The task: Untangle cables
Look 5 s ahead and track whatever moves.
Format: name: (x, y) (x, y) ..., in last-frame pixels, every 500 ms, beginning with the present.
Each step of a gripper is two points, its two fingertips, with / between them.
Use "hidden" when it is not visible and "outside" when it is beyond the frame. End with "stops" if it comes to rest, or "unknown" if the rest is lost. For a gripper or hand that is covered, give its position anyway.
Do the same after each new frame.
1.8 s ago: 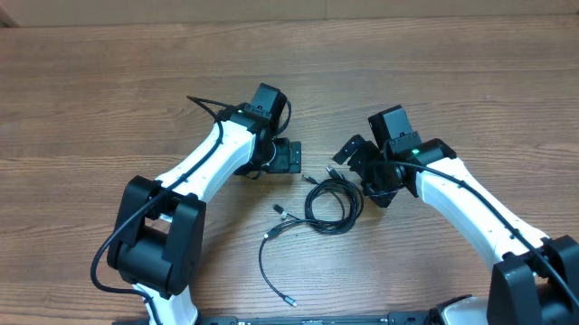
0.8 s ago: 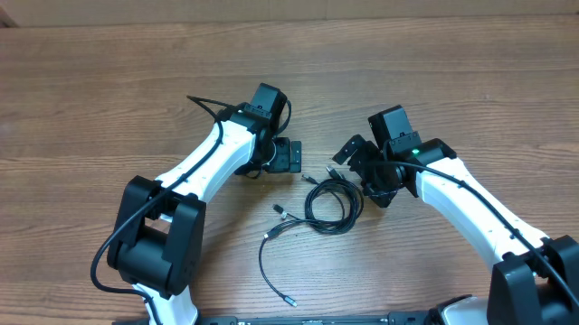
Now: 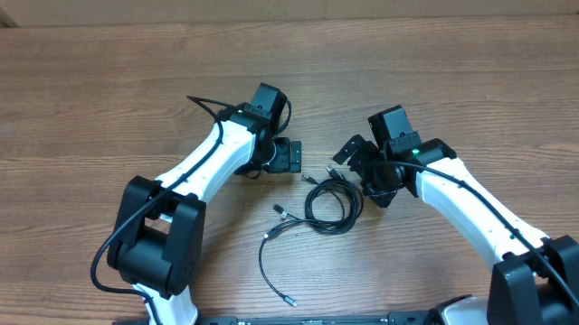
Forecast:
tangled black cable bundle: (326, 214) (326, 214) (326, 214) (326, 214) (326, 214) (313, 213) (282, 209) (282, 210) (289, 213) (298, 214) (307, 216)
robot's left gripper: (256, 168)/(296, 166) (256, 168)/(296, 166) (267, 161)/(305, 161) (279, 160)/(313, 162) (287, 193)/(318, 198) (303, 201)/(303, 201) (259, 202)/(259, 202) (259, 201)/(260, 201) (269, 203)/(270, 203) (287, 206)/(289, 206) (289, 203)/(290, 203)
robot's right gripper: (336, 161)/(365, 191) (336, 161)/(365, 191) (336, 161)/(365, 191) (336, 161)/(365, 191) (350, 163)/(383, 186) (396, 175)/(431, 199) (396, 172)/(432, 196) (382, 180)/(414, 206) (382, 190)/(410, 214) (382, 198)/(411, 219) (372, 203)/(402, 221)

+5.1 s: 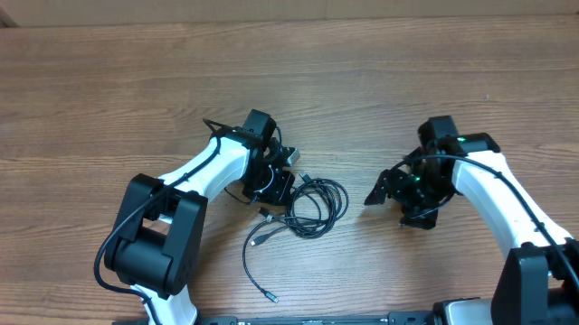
robot's left gripper: (289, 203)/(290, 203) (290, 202)/(290, 202) (296, 203)/(296, 203) (295, 195)/(296, 195) (292, 190)/(292, 190) (297, 189)/(297, 189) (306, 187)/(307, 187) (307, 189)/(307, 189) stops
robot's right gripper: (368, 205)/(398, 221) (356, 211)/(387, 222) (358, 211)/(389, 222) (357, 210)/(389, 222) (349, 207)/(380, 217) (331, 215)/(364, 221) (331, 218)/(365, 222) (329, 216)/(366, 219) (327, 212)/(364, 215) (325, 207)/(362, 210) (325, 207)/(362, 210)

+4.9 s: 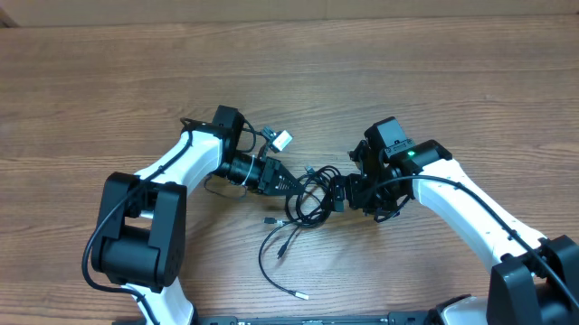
robot's right gripper: (325, 207)/(362, 210) (325, 207)/(362, 210) (325, 207)/(362, 210) (325, 207)/(362, 210) (325, 207)/(362, 210) (325, 207)/(362, 210) (325, 207)/(362, 210) (325, 207)/(362, 210) (325, 207)/(362, 210) (323, 202)/(359, 204) (318, 191)/(348, 193)

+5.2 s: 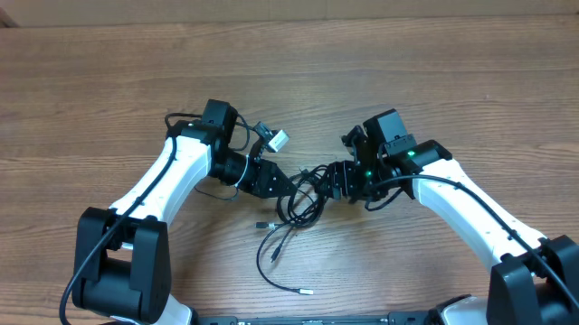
tangled black cable bundle: (297, 208) (288, 200) (280, 198) (274, 199) (274, 199) (274, 199) (274, 199) (274, 199) (274, 199) (276, 199) (284, 197)
robot's left gripper: (296, 191)/(296, 191) (284, 183)/(285, 183) (238, 187)/(249, 185) (235, 198)/(252, 196) (262, 193)/(284, 192) (257, 194)/(280, 193) (249, 204)/(272, 203) (252, 200)/(274, 198) (250, 200)/(275, 198) (256, 203)/(274, 202) (267, 192)/(267, 192)
robot's right gripper: (318, 190)/(340, 191) (308, 182)/(328, 184) (313, 173)/(345, 184) (315, 179)/(348, 199) (318, 178)/(351, 198) (319, 179)/(352, 198) (321, 183)/(354, 203) (320, 190)/(354, 210) (318, 194)/(353, 213) (323, 192)/(359, 209) (313, 180)/(344, 192)

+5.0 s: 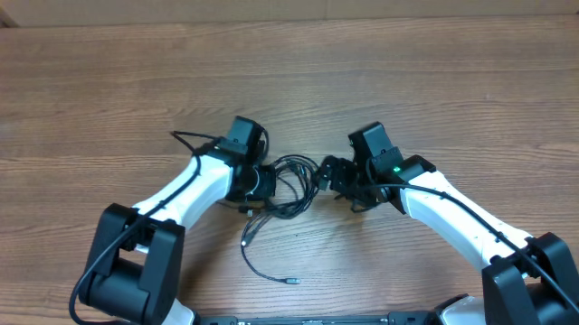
tangled black cable bundle: (284, 197) (283, 185) (286, 181) (295, 189) (297, 194) (296, 194) (296, 194) (295, 195) (295, 194) (297, 191) (300, 190)
robot's left gripper: (267, 192)/(267, 192) (266, 176)/(266, 175) (272, 176)/(272, 176) (284, 182)/(284, 182) (283, 188)/(283, 188) (276, 187)/(291, 186) (279, 183)/(293, 183) (282, 184)/(285, 184) (283, 184)/(283, 184) (282, 181)/(282, 181) (293, 179)/(293, 179)
robot's right gripper: (313, 180)/(344, 192) (304, 193)/(322, 201) (309, 178)/(324, 186) (314, 182)/(325, 187) (314, 187)/(324, 191) (307, 187)/(315, 190) (305, 188)/(314, 192) (307, 195)/(308, 196) (294, 198)/(294, 198) (288, 216)/(295, 219) (302, 180)/(318, 184)

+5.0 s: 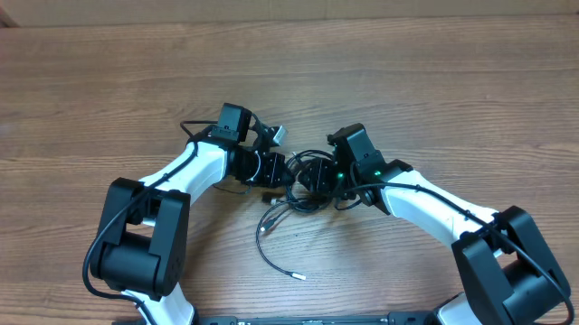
robot's left gripper: (293, 179)/(293, 179) (294, 183)/(294, 183) (300, 182)/(300, 182) (290, 180)/(290, 180) (282, 173)/(283, 173) (282, 172)/(282, 172) (282, 173)/(282, 173) (287, 176)/(288, 176) stops
robot's right gripper: (302, 180)/(318, 184) (308, 182)/(321, 186) (310, 194)/(312, 195) (304, 196)/(304, 196) (309, 224)/(309, 224) (312, 229)/(321, 234) (318, 178)/(325, 180) (318, 177)/(325, 179) (318, 176)/(325, 178) (316, 183)/(323, 185) (312, 189)/(312, 189)

